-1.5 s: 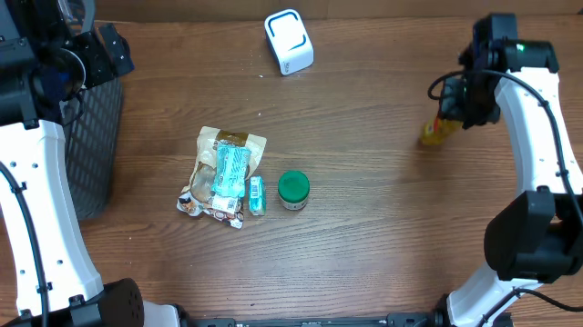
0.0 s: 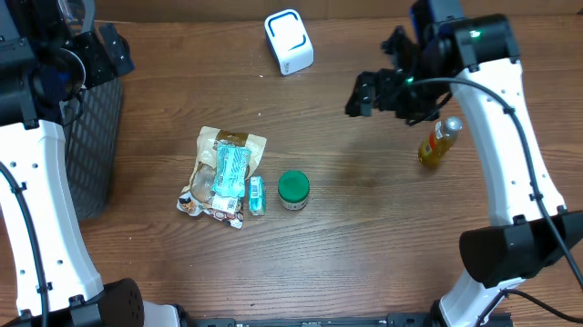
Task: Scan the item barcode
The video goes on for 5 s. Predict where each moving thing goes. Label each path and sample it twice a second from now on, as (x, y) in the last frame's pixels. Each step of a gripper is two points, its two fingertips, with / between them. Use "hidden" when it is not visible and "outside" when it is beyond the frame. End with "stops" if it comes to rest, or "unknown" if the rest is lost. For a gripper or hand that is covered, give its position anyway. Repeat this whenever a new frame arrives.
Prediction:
jar with green lid: (293, 190) (293, 190) (293, 190) (293, 190) (293, 190) (293, 190) (293, 190) (293, 190) (293, 190) (308, 175) (313, 169)
robot's right gripper: (347, 112)/(390, 116) (295, 146)/(340, 140) (293, 148)/(338, 142) (293, 148)/(338, 142) (293, 148)/(338, 142) (287, 132)/(328, 126) (282, 151)/(325, 152) (275, 184)/(315, 183) (281, 192)/(313, 192) (298, 174)/(325, 176) (295, 159)/(336, 163)

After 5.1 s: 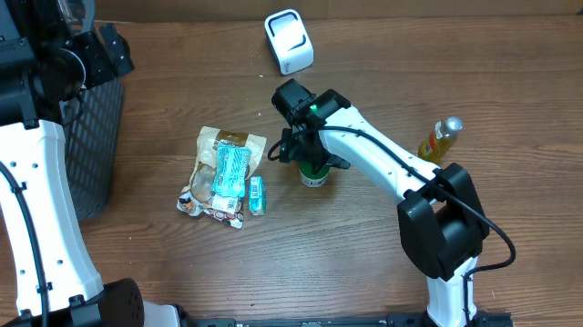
robot's right gripper: (294, 156)/(335, 161) (296, 161)/(337, 166) (296, 161)/(337, 166) (295, 161)/(337, 166) (290, 162)/(332, 166) (299, 158)/(340, 164) (297, 166)/(337, 171) (298, 171)/(331, 175) (306, 170)/(333, 173) (308, 172)/(340, 177) (314, 169)/(339, 172)

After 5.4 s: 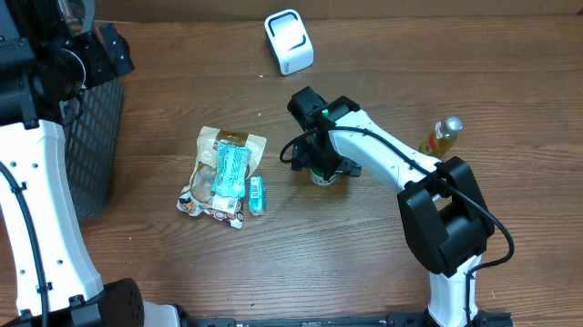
robot's right gripper: (304, 166)/(345, 171) (307, 166)/(341, 171) (309, 166)/(338, 171) (308, 169)/(342, 175) (311, 170)/(335, 178) (306, 173)/(337, 174) (299, 168)/(339, 173) (304, 172)/(342, 174) (301, 170)/(338, 170) (310, 168)/(335, 168) (309, 168)/(344, 171)

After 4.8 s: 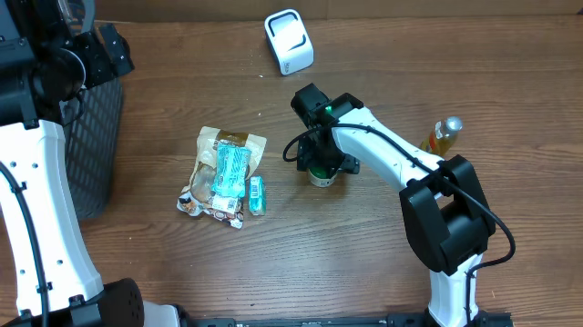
jar with green lid: (322, 167) (322, 167) (322, 167) (322, 167) (322, 167) (328, 168) (322, 173) (309, 176) (304, 175) stops
robot's right gripper: (308, 167)/(344, 170) (309, 167)/(343, 170) (311, 168)/(342, 171) (311, 169)/(341, 171) (309, 170)/(339, 173) (314, 174)/(338, 177) (312, 166)/(334, 179) (294, 169)/(314, 189) (291, 167)/(310, 189) stops

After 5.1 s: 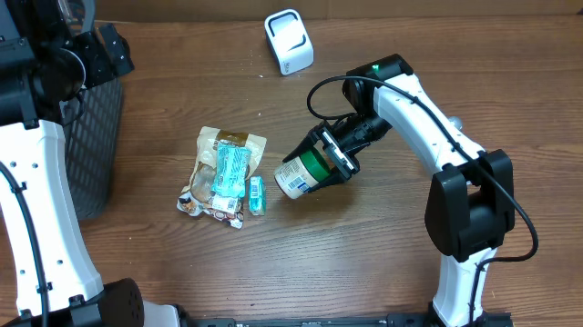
jar with green lid: (302, 174) (302, 174) (301, 174) (300, 173) (310, 155) (328, 125) (338, 107) hidden hidden hidden (288, 4)
robot's right gripper: (289, 165)/(308, 188) (289, 165)/(308, 188) (288, 164)/(306, 187) (288, 163)/(305, 186) (287, 159)/(305, 180) (323, 122)/(345, 131) (325, 74)/(350, 75) (307, 25)/(334, 23) (294, 5)/(319, 2) outside (280, 5)/outside

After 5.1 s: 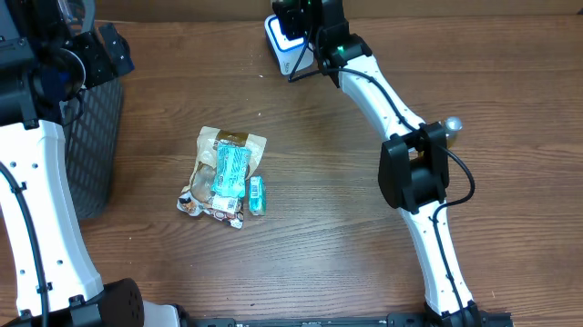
jar with green lid: (288, 4) (288, 5) (291, 16) (326, 86) (350, 134) (370, 142) (383, 141) (383, 147) stops
robot's right gripper: (280, 6)/(302, 1) (279, 10)/(301, 5) (284, 23)/(306, 18) (317, 87)/(342, 86) (337, 135)/(362, 134) (362, 145)/(387, 146) (371, 146)/(396, 147) (366, 136)/(403, 139) (352, 115)/(393, 116) (315, 123)/(358, 122) (284, 116)/(325, 117)

